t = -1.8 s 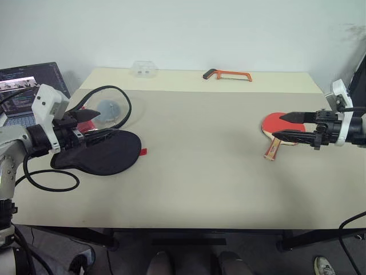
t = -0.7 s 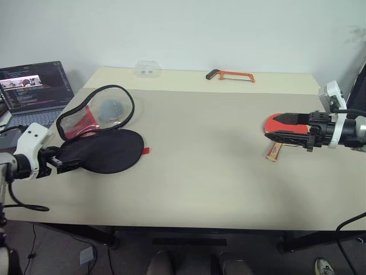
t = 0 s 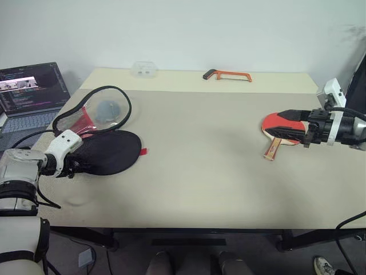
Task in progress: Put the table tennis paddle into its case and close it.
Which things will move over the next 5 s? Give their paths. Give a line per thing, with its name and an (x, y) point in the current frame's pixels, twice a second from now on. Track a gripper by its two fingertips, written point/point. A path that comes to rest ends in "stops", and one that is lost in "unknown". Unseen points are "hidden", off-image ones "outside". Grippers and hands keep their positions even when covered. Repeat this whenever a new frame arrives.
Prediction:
black and red paddle case: (99, 132) (99, 132) (99, 132) (108, 131) (125, 124) (152, 124) (176, 124) (185, 124) (188, 127) (190, 132) (189, 133)
blue and white plush zipper charm: (108, 111) (108, 111) (109, 111) (115, 113) (118, 109) (133, 112) (146, 117) (149, 119) (152, 118) stops
left gripper: (82, 157)/(91, 166) (72, 148)/(88, 164) (79, 163)/(90, 177) (90, 157)/(95, 166) (125, 143)/(129, 148) (169, 136)/(173, 140) (202, 128)/(205, 130) (212, 124)/(216, 126) (214, 124)/(225, 129) (207, 122)/(233, 132) (184, 123)/(204, 132)
right gripper: (277, 114)/(265, 129) (278, 116)/(265, 131) (278, 117)/(265, 132) (278, 116)/(265, 131) (278, 115)/(264, 130) (273, 119)/(259, 133) (261, 127)/(247, 142) (259, 126)/(244, 140) (265, 118)/(247, 130) (269, 113)/(251, 124) (280, 113)/(262, 121)

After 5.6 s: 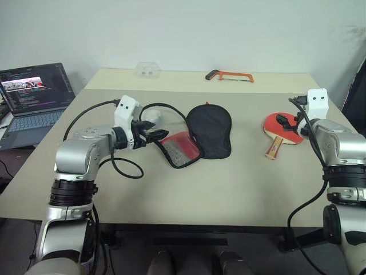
black and red paddle case: (188, 133) (187, 133) (187, 133) (187, 133) (190, 132) (200, 130) (208, 127) (208, 127) (203, 127) stops
red table tennis paddle: (283, 132) (281, 132) (281, 132) (281, 132) (281, 132) (281, 132) (281, 132) (281, 132) (275, 129) stops
blue and white plush zipper charm: (152, 117) (150, 118) (150, 118) (150, 118) (151, 119) (162, 118) (171, 116) (171, 116) (166, 116) stops
left gripper: (156, 124)/(169, 132) (143, 127)/(157, 135) (138, 131)/(150, 139) (140, 132)/(153, 142) (139, 130)/(152, 139) (140, 128)/(153, 137) (142, 128)/(155, 136) (146, 126)/(159, 135) (152, 129)/(163, 138) stops
right gripper: (294, 113)/(277, 116) (290, 126)/(274, 128) (237, 128)/(221, 131) (224, 131)/(214, 133) (225, 128)/(219, 131) (233, 127)/(229, 129) (247, 123)/(241, 125) (282, 113)/(266, 113) (283, 137)/(268, 137) (276, 137)/(261, 135) (266, 143)/(257, 141)

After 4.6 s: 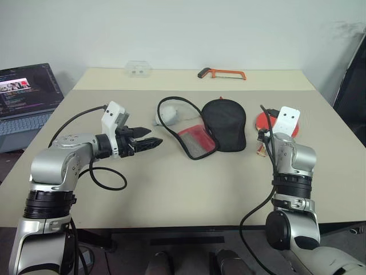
red table tennis paddle: (274, 129) (275, 126) (276, 108) (262, 106) (256, 114) (252, 119) (252, 118) (255, 111) (249, 107) (238, 111) (226, 115)
right gripper: (275, 135)/(259, 132) (266, 141)/(258, 139) (272, 121)/(265, 120) (260, 118)/(253, 117) (249, 127)/(243, 126) (244, 133)/(237, 131) (247, 132)/(240, 131) (251, 126)/(244, 125) (248, 125)/(241, 124) (240, 129)/(233, 128) (233, 133)/(226, 133)

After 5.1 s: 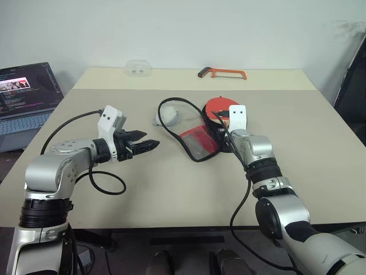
black and red paddle case: (204, 127) (204, 127) (204, 127) (205, 127) (212, 126) (218, 124) (234, 122) (231, 124) (232, 124) (230, 124) (227, 124)
red table tennis paddle: (224, 116) (225, 120) (226, 121) (226, 121) (232, 122) (237, 122) (233, 122) (232, 122) (232, 122) (231, 122) (227, 122)
blue and white plush zipper charm: (167, 116) (167, 116) (167, 116) (168, 116) (173, 115) (176, 115) (174, 115) (172, 115) (174, 115) (173, 115) (170, 116)
left gripper: (147, 133)/(160, 142) (147, 133)/(160, 142) (147, 134)/(160, 143) (147, 136)/(160, 145) (171, 133)/(180, 140) (198, 128)/(200, 131) (241, 111)/(243, 114) (211, 115)/(213, 117) (185, 128)/(187, 131) stops
right gripper: (231, 134)/(224, 134) (232, 137)/(225, 137) (235, 136)/(224, 136) (242, 120)/(225, 121) (253, 111)/(234, 115) (256, 116)/(234, 123) (255, 115)/(236, 122) (264, 123)/(250, 125) (245, 132)/(242, 141) stops

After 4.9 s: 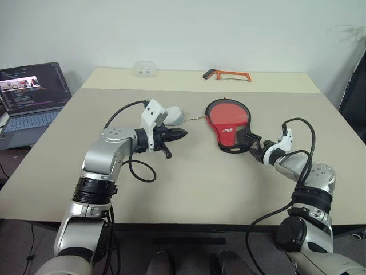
black and red paddle case: (229, 124) (218, 125) (217, 125) (217, 124) (216, 126) (216, 127) (206, 154) (201, 172) (203, 174) (205, 174) (209, 174)
red table tennis paddle: (229, 122) (219, 123) (218, 123) (217, 123) (217, 124) (216, 125) (205, 151) (201, 168) (202, 169) (205, 169) (209, 169)
blue and white plush zipper charm: (172, 116) (164, 119) (163, 119) (162, 119) (162, 118) (163, 117) (165, 121) (169, 126) (171, 128) (174, 128) (180, 127)
left gripper: (186, 131)/(188, 133) (187, 130)/(189, 132) (186, 130)/(188, 132) (186, 131)/(188, 133) (186, 130)/(187, 133) (185, 130)/(186, 132) (184, 132)/(185, 134) (185, 133)/(187, 136) (181, 128)/(183, 130) (175, 119)/(178, 121) (178, 120)/(182, 123)
right gripper: (245, 134)/(244, 144) (234, 133)/(233, 143) (232, 133)/(231, 143) (230, 132)/(229, 141) (227, 136)/(226, 142) (223, 140)/(222, 144) (213, 173)/(211, 179) (210, 197)/(208, 203) (224, 187)/(218, 197) (231, 164)/(221, 175) (197, 154)/(194, 156)

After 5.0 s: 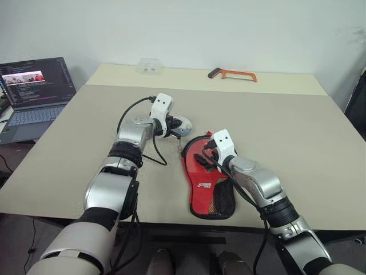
blue and white plush zipper charm: (180, 127) (180, 127) (182, 127) (185, 125) (189, 120) (204, 111) (220, 113) (210, 123) (214, 123) (210, 122) (210, 122)
left gripper: (178, 120)/(182, 123) (181, 122)/(185, 125) (185, 128)/(190, 130) (187, 128)/(191, 131) (190, 126)/(194, 129) (201, 124)/(203, 126) (208, 123)/(211, 126) (204, 127)/(208, 130) (211, 110)/(225, 123) (209, 144)/(221, 162) (211, 160)/(217, 168)
right gripper: (197, 154)/(194, 156) (198, 156)/(196, 159) (198, 157)/(195, 159) (197, 157)/(194, 160) (196, 158)/(193, 161) (195, 163)/(192, 165) (195, 165)/(192, 167) (193, 166)/(190, 168) (205, 169)/(201, 171) (242, 115)/(226, 120) (229, 110)/(213, 114)

